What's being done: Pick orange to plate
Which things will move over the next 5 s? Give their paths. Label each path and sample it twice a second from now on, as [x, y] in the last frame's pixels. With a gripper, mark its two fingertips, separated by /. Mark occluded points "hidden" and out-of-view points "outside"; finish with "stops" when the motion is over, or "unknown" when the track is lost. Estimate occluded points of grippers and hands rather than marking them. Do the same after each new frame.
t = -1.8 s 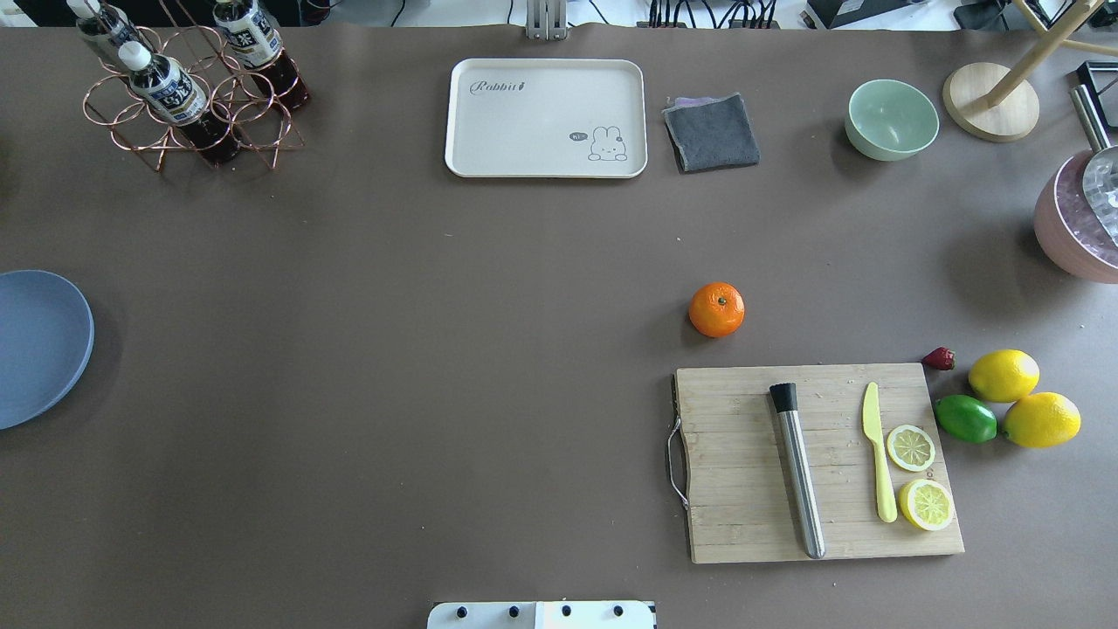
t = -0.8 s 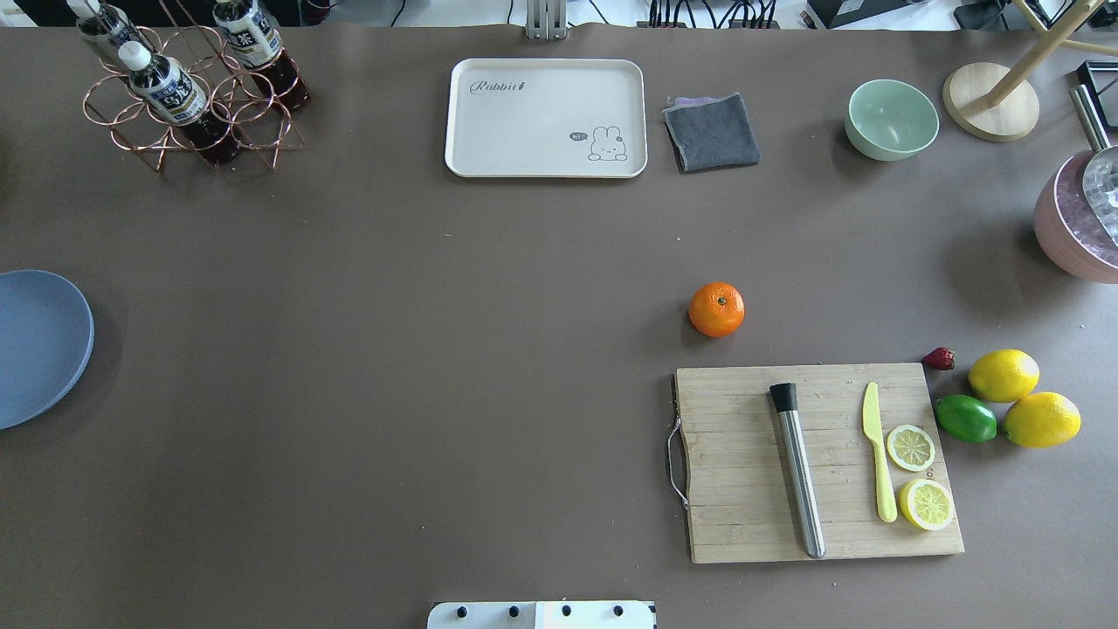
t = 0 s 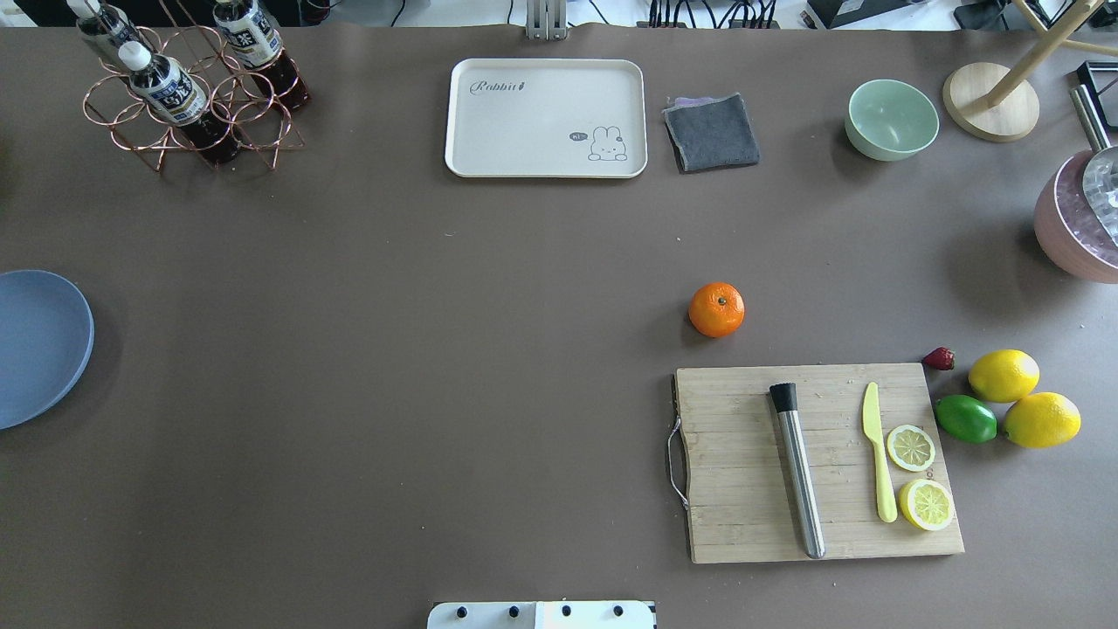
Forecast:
blue plate: [3, 351] [3, 351] [3, 351] [3, 351] [3, 351] [3, 351] [3, 351] [3, 351] [3, 351] [2, 351] [73, 321]
robot's right gripper: outside outside outside outside outside outside outside outside outside outside [1108, 254]/outside

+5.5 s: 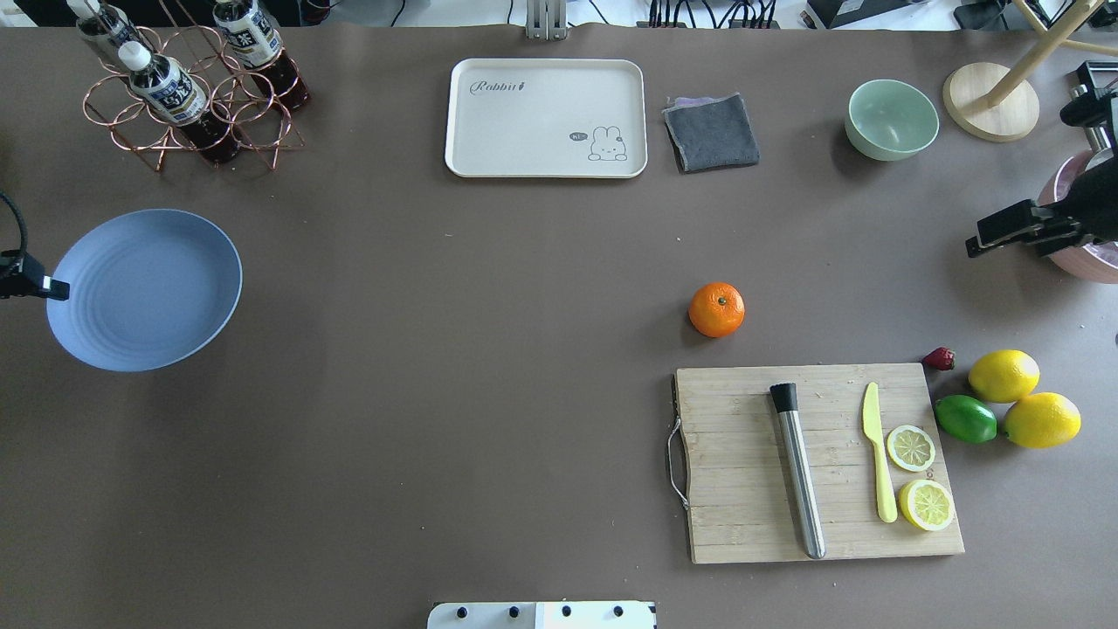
blue plate: [145, 290] [301, 308] [456, 327] [531, 343] [535, 356] stops
orange: [716, 309] [716, 309] [716, 309] [716, 309] [716, 309] [710, 309] [665, 311] [574, 346] [542, 360] [535, 365] [535, 368]
robot's left gripper: [74, 296]/[76, 295] [256, 303]/[258, 302] [412, 339]/[414, 338] [460, 375]/[462, 374] [458, 379]/[461, 377] [455, 383]/[468, 377] [420, 380]/[473, 354] [343, 359]/[398, 341] [315, 354]/[371, 338] stops
robot's right gripper: [967, 250]/[1031, 249] [817, 281]/[881, 283] [733, 323]/[797, 323] [696, 325]/[759, 323] [687, 312]/[748, 310] [685, 307]/[739, 305] [655, 299]/[707, 299] [541, 341]/[598, 345] [511, 357]/[565, 360] stops

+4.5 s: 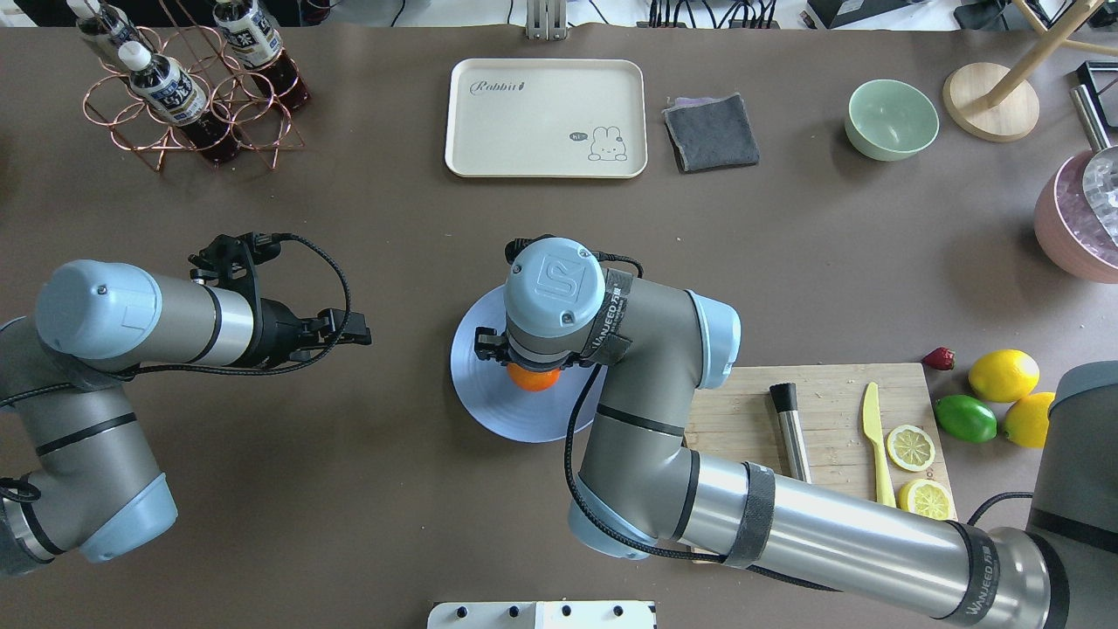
robot's left gripper: [314, 354]/[369, 338] [315, 354]/[370, 338] [303, 339]/[359, 323] [159, 253]/[218, 244] outside outside outside outside outside stops
robot's right gripper: [506, 358]/[558, 361] [507, 361]/[561, 364] [520, 336]/[587, 340] [744, 226]/[815, 222] [1005, 192]/[1070, 177] outside outside outside outside outside outside

